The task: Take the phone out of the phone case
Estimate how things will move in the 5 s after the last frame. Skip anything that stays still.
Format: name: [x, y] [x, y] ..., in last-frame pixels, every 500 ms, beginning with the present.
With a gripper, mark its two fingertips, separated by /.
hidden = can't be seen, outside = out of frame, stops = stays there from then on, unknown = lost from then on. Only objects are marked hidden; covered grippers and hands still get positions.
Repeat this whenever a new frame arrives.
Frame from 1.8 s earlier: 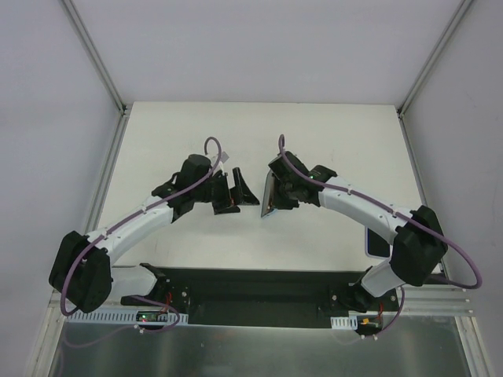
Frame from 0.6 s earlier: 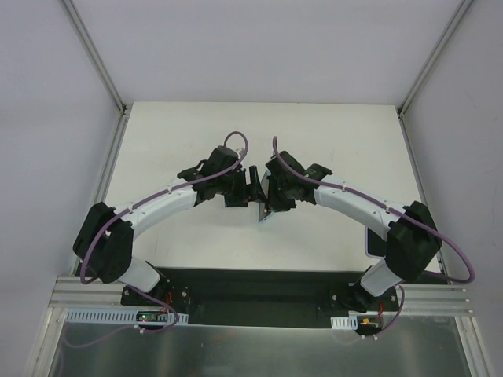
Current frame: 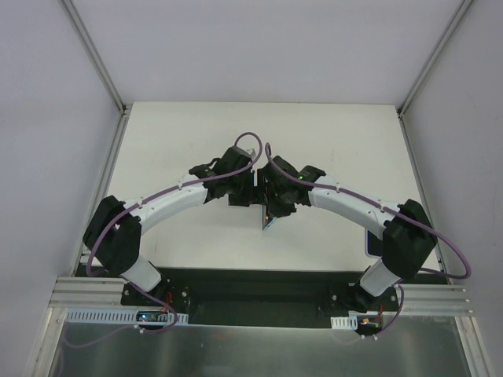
gold phone: [267, 204] [268, 209] [258, 212] [261, 204] [263, 202] [264, 203] [264, 205] [262, 205] [261, 204] [260, 204] [256, 209]
light blue phone case: [269, 204] [270, 209] [260, 212] [262, 204] [265, 202] [266, 203] [266, 205] [264, 205] [263, 204] [262, 204] [258, 209]
robot's left gripper: [250, 204]/[268, 204] [250, 207]/[267, 207] [239, 211]/[258, 211] [229, 234]/[246, 234] [239, 223]/[256, 224] [237, 209]/[251, 204] [249, 209]/[262, 205] [246, 212]/[261, 209] [244, 212]/[260, 208] [244, 211]/[260, 208] [241, 214]/[257, 211]
robot's right gripper: [270, 216]/[272, 216] [271, 219]/[273, 219] [261, 221]/[263, 221] [266, 212]/[268, 212] [269, 211]/[271, 212] [270, 216]/[272, 216] [269, 216]/[271, 215] [265, 217]/[267, 216] [264, 216]/[266, 216] [264, 216]/[266, 216] [259, 223]/[261, 223]

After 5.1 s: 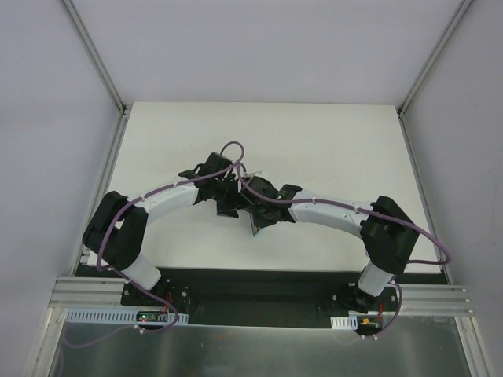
gold phone: [255, 210] [254, 212] [254, 213] [255, 214] [255, 215] [255, 216] [253, 218] [250, 222] [248, 221] [234, 206] [196, 170]
light blue phone case: [256, 210] [256, 212] [256, 213] [257, 214] [258, 215] [258, 216] [262, 213] [282, 196] [293, 190] [311, 186] [327, 183]
robot's left gripper: [240, 216]/[256, 212] [237, 217]/[252, 214] [232, 221]/[246, 217] [237, 223]/[249, 220] [253, 223]/[255, 222] [253, 225]/[254, 224] [254, 224]/[255, 224] [247, 228]/[248, 228] [243, 231]/[244, 230] [236, 213]/[237, 213] [196, 176]/[197, 176]
robot's right gripper: [258, 224]/[260, 223] [257, 224]/[259, 223] [257, 223]/[258, 222] [255, 226]/[257, 225] [257, 226]/[259, 226] [259, 228]/[261, 227] [262, 225]/[264, 224] [284, 208]/[286, 208] [297, 202]/[299, 202] [317, 196]/[319, 197] [332, 189]/[334, 190]

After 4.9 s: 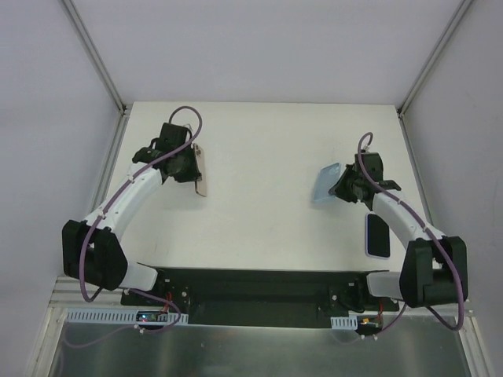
gold phone: [200, 170] [175, 165] [165, 166] stops
black phone in lavender case: [378, 236] [378, 236] [378, 236] [378, 236] [378, 236] [378, 236] [378, 236] [378, 236] [378, 236] [370, 228] [366, 226]
robot's left gripper: [201, 178]/[202, 178] [171, 167]/[173, 167] [164, 168]/[165, 168] [159, 164]/[160, 164] [160, 166]/[165, 167] [159, 163]/[181, 168] [170, 159]/[196, 158] [214, 193]/[239, 195] [217, 192]/[243, 195] stops
robot's right gripper: [331, 191]/[333, 192] [326, 171]/[345, 184] [334, 168]/[355, 181] [338, 187]/[360, 200] [340, 194]/[363, 207] [344, 199]/[368, 212] [367, 211]/[391, 228] [371, 219]/[395, 236] [373, 221]/[398, 237] [361, 216]/[382, 234] [355, 221]/[377, 238]

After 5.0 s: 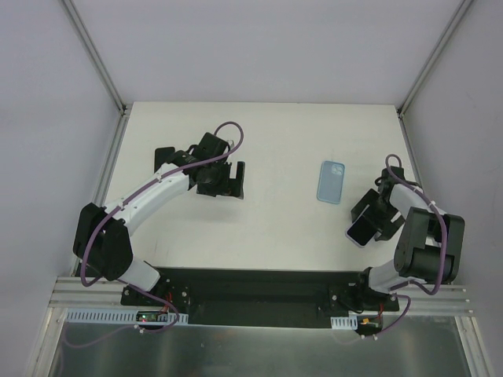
black phone in lavender case: [366, 226] [354, 221] [342, 216] [267, 202] [267, 207] [266, 206] [261, 204] [255, 204] [248, 204] [245, 203] [241, 198]
robot's left gripper: [218, 194]/[244, 197] [216, 190]/[242, 193] [216, 190]/[242, 192] [209, 197]/[235, 197] [190, 191]/[216, 185] [190, 191]/[215, 185] [212, 196]/[231, 187] [224, 192]/[238, 181] [231, 195]/[242, 186] [242, 193]/[243, 192] [238, 189]/[239, 187]
robot's right gripper: [355, 221]/[377, 238] [352, 221]/[370, 233] [330, 213]/[351, 220] [256, 209]/[275, 208] [257, 215]/[282, 212] [260, 215]/[275, 213] [249, 210]/[267, 208] [241, 210]/[259, 208] [238, 212]/[255, 209] [235, 211]/[252, 209] [254, 199]/[276, 199]

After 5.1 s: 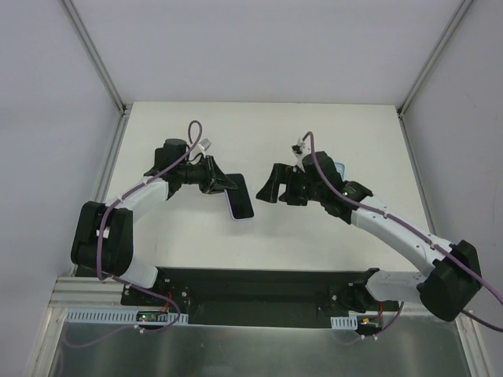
black phone in lavender case: [240, 196] [240, 182] [240, 178] [240, 178] [240, 178] [240, 178] [240, 178] [240, 178] [236, 177] [235, 174] [235, 171]
robot's left gripper: [236, 186]/[237, 185] [236, 172]/[236, 171] [236, 168]/[237, 167] [236, 168]/[236, 167] [236, 168]/[236, 166] [236, 168]/[236, 166] [236, 168]/[236, 167] [236, 167]/[236, 166] [233, 165]/[233, 164] [230, 164]/[231, 163] [228, 162]/[229, 160]

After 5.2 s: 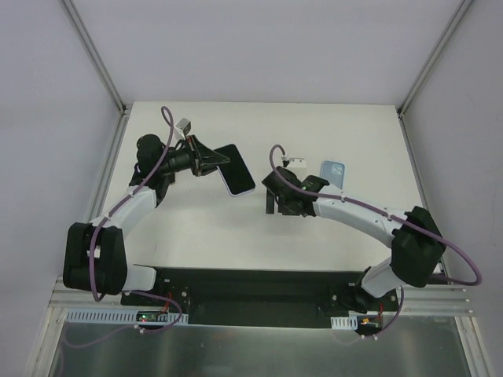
black phone in lavender case: [234, 170] [233, 169] [234, 154] [234, 147] [232, 145] [228, 138] [222, 130] [219, 131] [216, 133] stops
robot's left gripper: [228, 160]/[228, 158] [228, 159]/[228, 157] [229, 145]/[228, 143] [227, 137]/[226, 135] [227, 136]/[226, 134] [225, 131]/[224, 129] [218, 115]/[217, 113] [210, 105]/[208, 103] [213, 112]/[212, 111] [214, 118]/[212, 116] [211, 123]/[210, 121]
robot's right gripper: [274, 207]/[302, 208] [270, 202]/[293, 208] [258, 174]/[264, 181] [257, 158]/[253, 164] [255, 155]/[252, 158] [249, 153]/[249, 153] [239, 139]/[239, 139] [224, 139]/[224, 139] [226, 150]/[226, 150] [231, 156]/[231, 156] [226, 153]/[228, 153]

